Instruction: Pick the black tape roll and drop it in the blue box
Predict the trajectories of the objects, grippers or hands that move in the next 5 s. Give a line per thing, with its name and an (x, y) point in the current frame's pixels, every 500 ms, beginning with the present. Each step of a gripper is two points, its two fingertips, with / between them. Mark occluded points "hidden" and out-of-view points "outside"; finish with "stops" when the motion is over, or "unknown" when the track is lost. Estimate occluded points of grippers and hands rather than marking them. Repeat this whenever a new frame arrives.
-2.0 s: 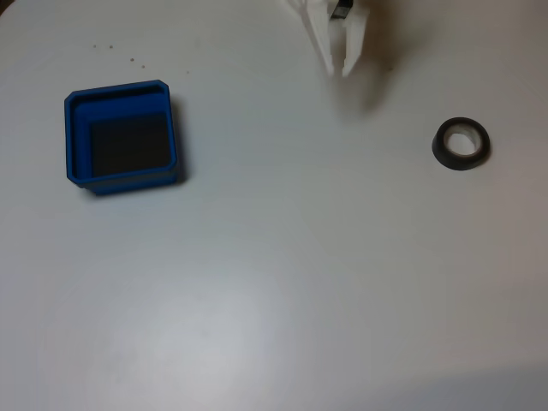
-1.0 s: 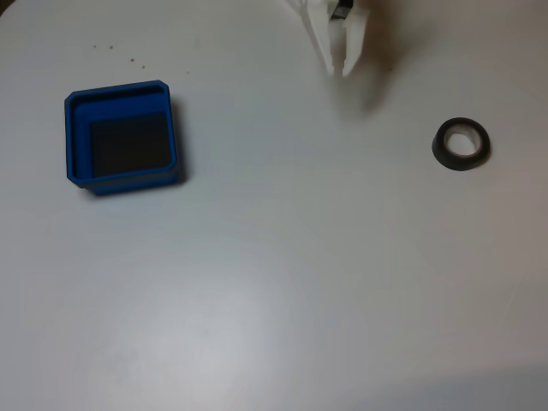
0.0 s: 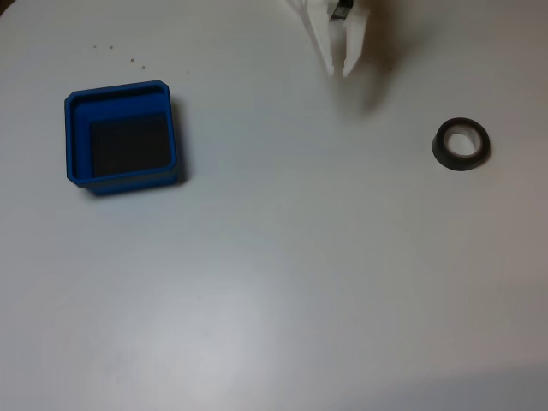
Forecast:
white gripper: (331, 75)/(344, 76) (331, 75)/(344, 76) (339, 75)/(351, 75) (373, 75)/(385, 73) (398, 84)/(409, 80) (417, 94)/(428, 89) (431, 105)/(443, 100) (446, 116)/(458, 110) (438, 134)/(453, 129) (427, 145)/(447, 141) (426, 146)/(449, 141)

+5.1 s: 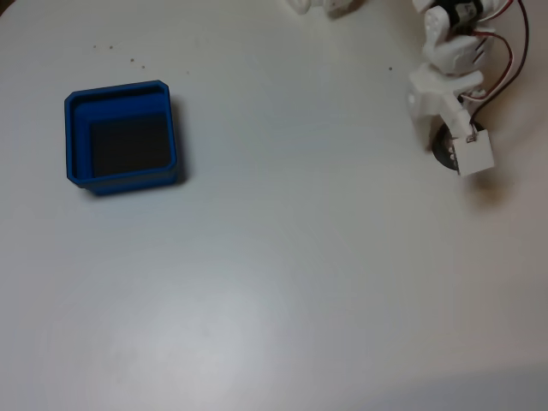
black tape roll: (462, 144) (462, 144) (461, 143) (460, 143) (460, 142) (454, 139) (449, 135) (444, 132) stops
white gripper: (426, 146)/(450, 140) (431, 143)/(457, 138) (430, 143)/(458, 138) (427, 144)/(458, 140) (424, 146)/(458, 142) (418, 139)/(451, 138) (412, 133)/(444, 133) (406, 127)/(437, 128) (418, 127)/(448, 126) (425, 120)/(455, 119) (420, 122)/(451, 121)

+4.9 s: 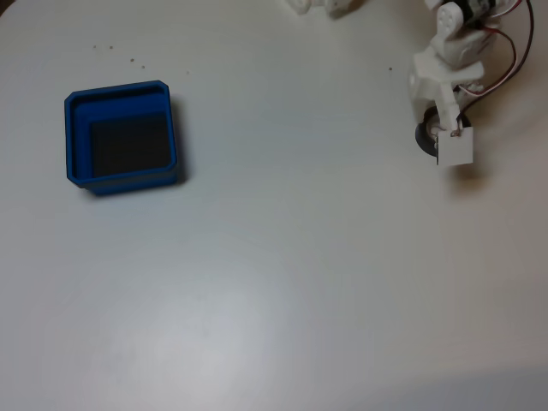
black tape roll: (444, 132) (444, 132) (444, 132) (444, 132) (444, 132) (443, 131) (442, 131) (438, 130) (430, 124) (424, 115) (324, 109)
white gripper: (420, 122)/(451, 121) (420, 122)/(451, 121) (420, 128)/(451, 125) (412, 134)/(444, 132) (411, 134)/(444, 132) (409, 134)/(442, 133) (406, 135)/(440, 134) (406, 136)/(430, 134) (401, 127)/(415, 125) (394, 114)/(407, 114) (303, 101)/(313, 104)

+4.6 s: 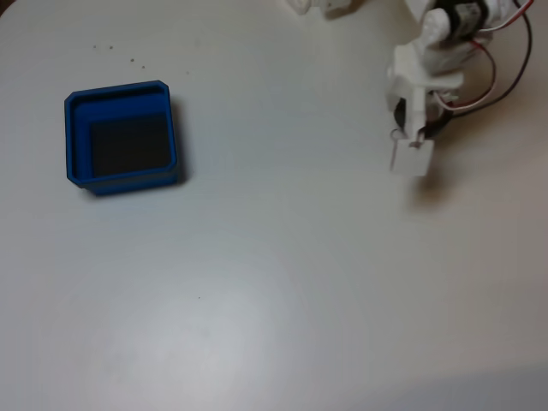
black tape roll: (423, 113) (300, 108) (194, 104) (160, 105) (133, 122) (129, 130) (129, 139) (130, 146) (130, 149) stops
white gripper: (392, 111)/(406, 111) (281, 98)/(289, 103) (185, 87)/(189, 96) (153, 89)/(156, 98) (127, 104)/(130, 113) (123, 113)/(125, 121) (124, 123)/(125, 132) (125, 130)/(127, 138) (124, 131)/(128, 141) (123, 131)/(128, 144) (113, 123)/(116, 133)

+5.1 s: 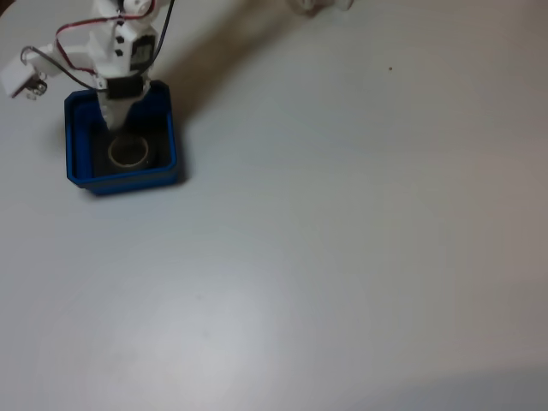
white gripper: (110, 121)/(113, 130) (224, 147)/(233, 152) (338, 174)/(354, 174) (385, 178)/(403, 176) (375, 163)/(393, 163) (356, 116)/(374, 117) (352, 60)/(366, 58) (346, 46)/(358, 44) (337, 56)/(351, 55) (331, 69)/(346, 68) (338, 75)/(352, 74)

